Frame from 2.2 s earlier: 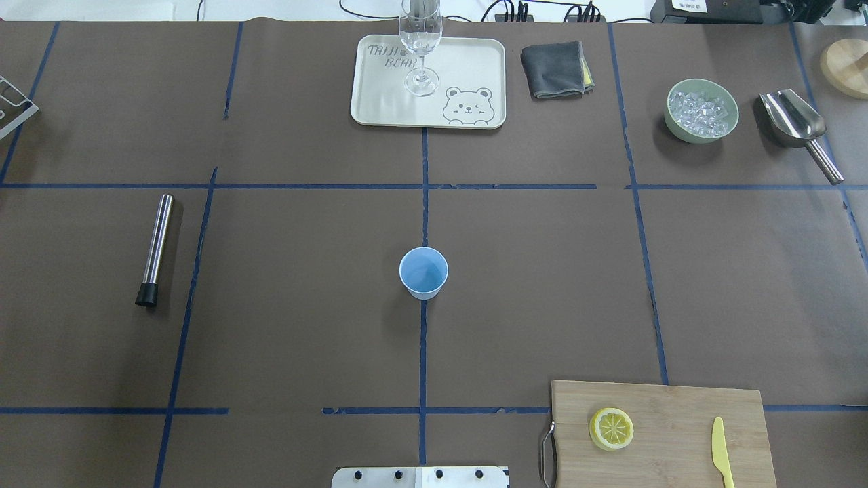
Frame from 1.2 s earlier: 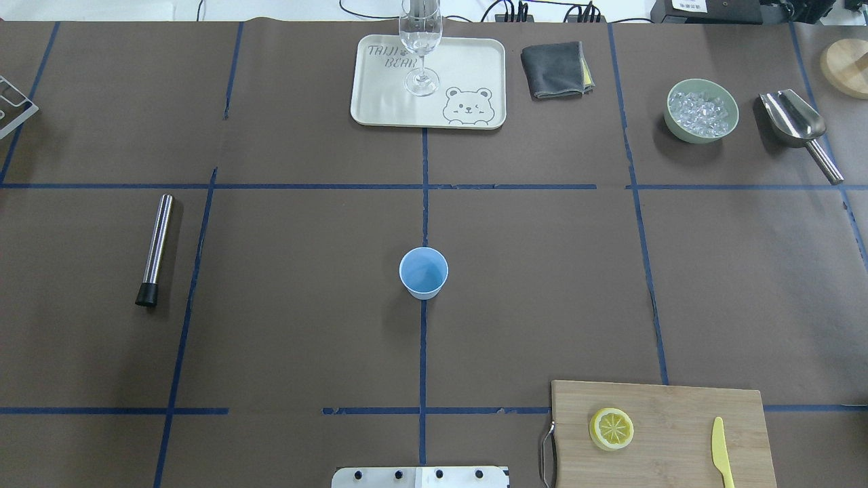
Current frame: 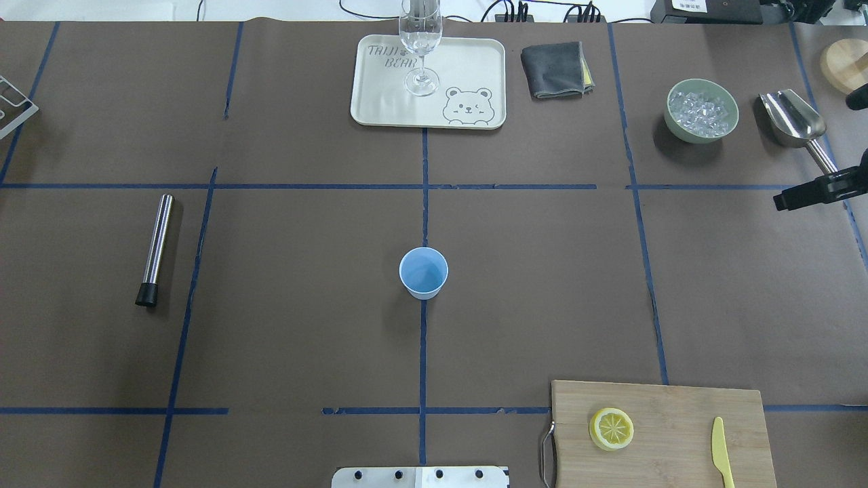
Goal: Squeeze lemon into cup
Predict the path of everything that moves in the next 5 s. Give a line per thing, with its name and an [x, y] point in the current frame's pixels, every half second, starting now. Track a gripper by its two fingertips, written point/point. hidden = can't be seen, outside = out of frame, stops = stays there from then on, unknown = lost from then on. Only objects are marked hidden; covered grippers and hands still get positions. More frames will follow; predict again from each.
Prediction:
lemon slice: [613, 428] [613, 428] [613, 428] [613, 428] [613, 428] [613, 428] [613, 426] [613, 422] [613, 418] [610, 408] [604, 390]
robot's right gripper: [776, 206]/[830, 191] [677, 292]/[736, 286] [614, 369]/[672, 368] [589, 410]/[644, 406] [586, 418]/[638, 414] [587, 427]/[636, 421] [587, 432]/[633, 426] [590, 430]/[627, 426] [594, 427]/[620, 424] [592, 419]/[613, 417] [590, 402]/[609, 401]

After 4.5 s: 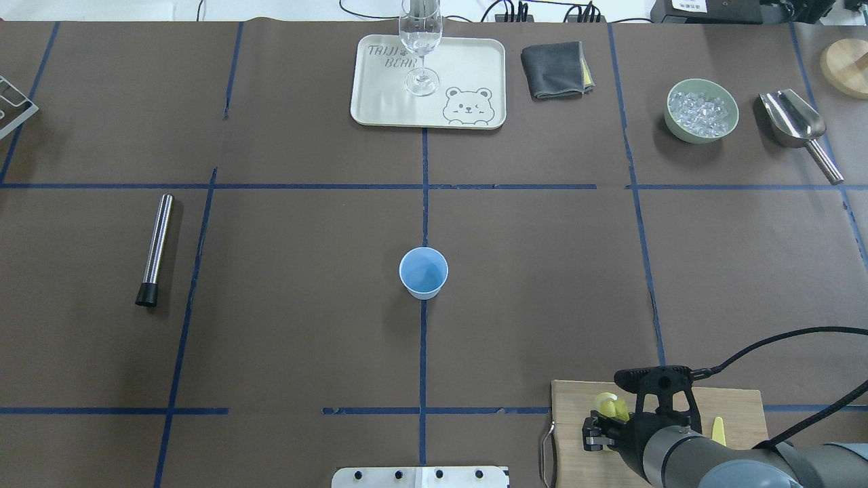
lemon slice: [610, 408] [603, 389] [579, 359] hidden hidden hidden hidden hidden hidden hidden [423, 278]
robot's right gripper: [592, 418]/[613, 416] [590, 401]/[608, 400] [559, 364]/[578, 364] [500, 302]/[519, 304] [445, 275]/[463, 277] [424, 266]/[441, 267] [422, 264]/[441, 265] [414, 262]/[436, 263] [405, 261]/[438, 263] [392, 260]/[448, 263] [419, 222]/[476, 220]

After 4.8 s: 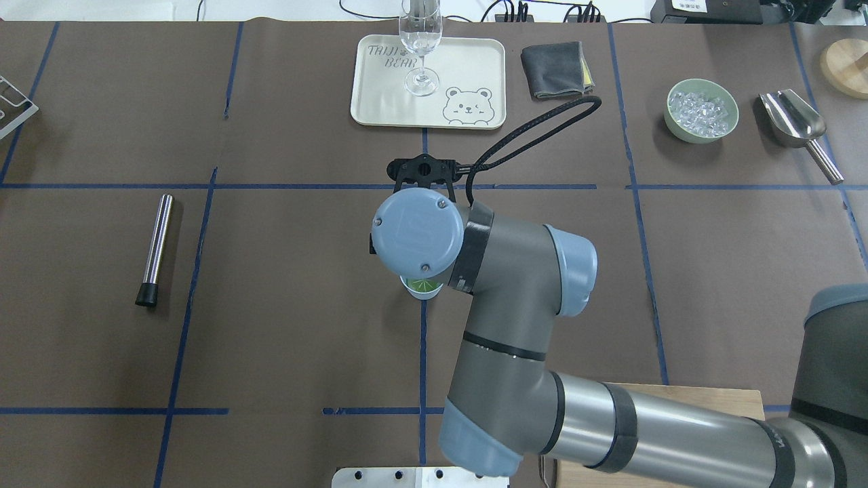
robot's left gripper: outside outside outside outside outside [66, 124]/[115, 134] [133, 183]/[167, 184] [144, 205]/[177, 207] [148, 215]/[181, 217] stops
robot's right gripper: [399, 246]/[456, 247] [481, 174]/[537, 165] [658, 116]/[709, 97] [832, 128]/outside outside outside stops

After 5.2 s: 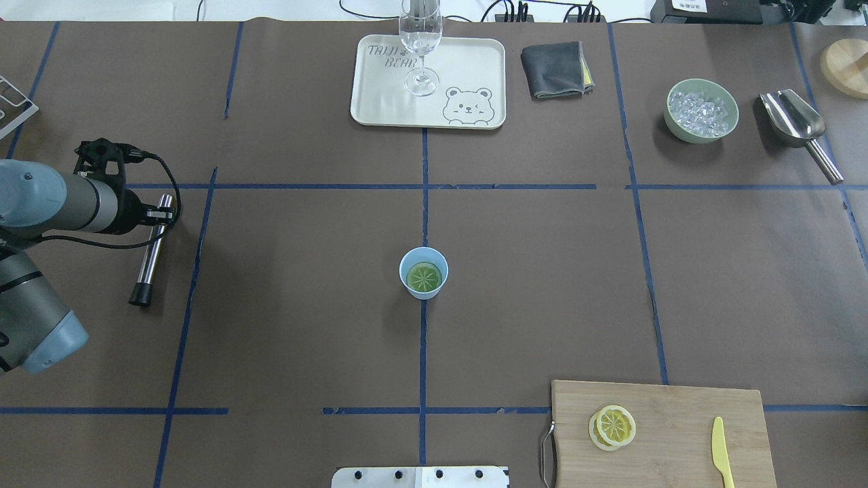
steel muddler with black tip: [152, 251] [157, 238] [187, 186] [248, 143] [321, 168] [372, 183] [420, 196] [433, 218] [433, 235] [437, 235] [445, 210]
robot's left gripper: [159, 219]/[174, 220] [167, 208]/[181, 212] [209, 142]/[223, 150] [258, 83]/[272, 92] [325, 120]/[336, 131] [388, 149]/[398, 161] [427, 159]/[438, 172] [441, 183]/[452, 196] [437, 204]/[449, 216] [443, 211]/[455, 222] [450, 172]/[463, 185]

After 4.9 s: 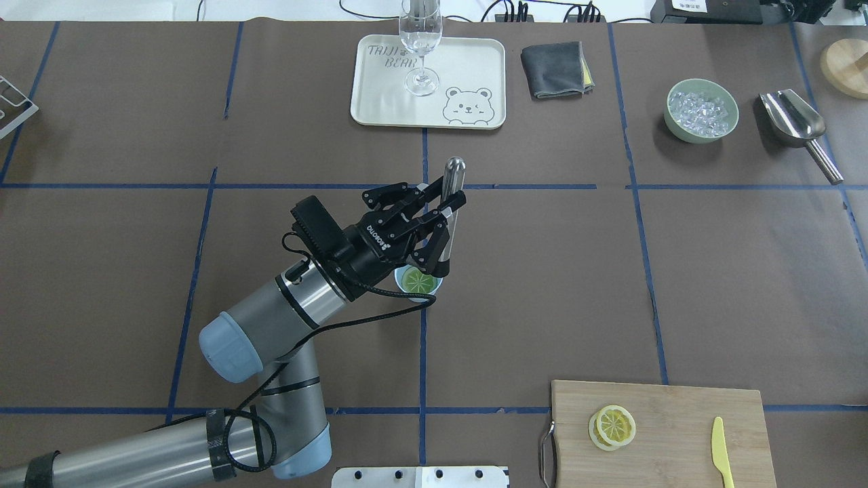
steel muddler with black tip: [446, 218] [438, 157] [419, 123] [298, 134] [218, 160] [155, 193] [128, 216] [135, 229] [140, 242] [145, 248] [145, 248]
robot's left gripper: [451, 179]/[464, 192] [443, 111]/[458, 123] [430, 75]/[448, 85] [327, 91]/[342, 100] [205, 124]/[221, 129] [147, 160]/[163, 161] [132, 181]/[146, 182] [138, 195]/[153, 195] [146, 210]/[160, 210] [148, 215]/[166, 216] [112, 199]/[159, 210]

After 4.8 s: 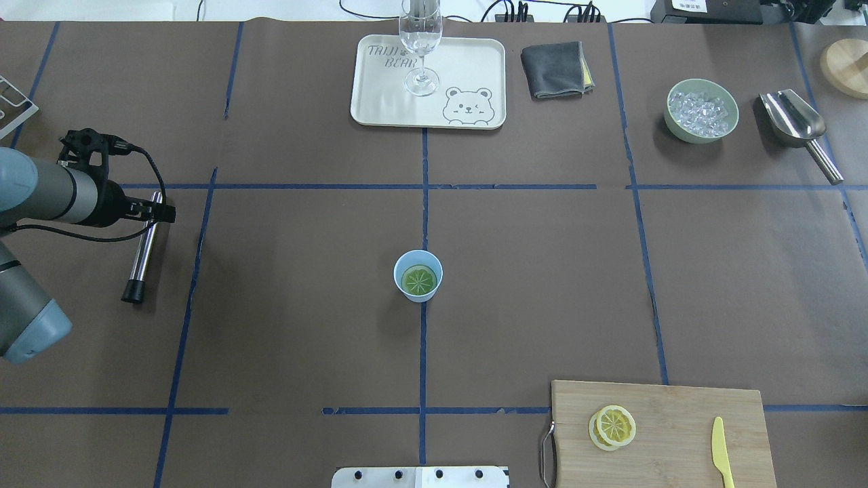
robot's left gripper: [132, 210]/[173, 216] [39, 150]/[88, 172] outside outside outside stops

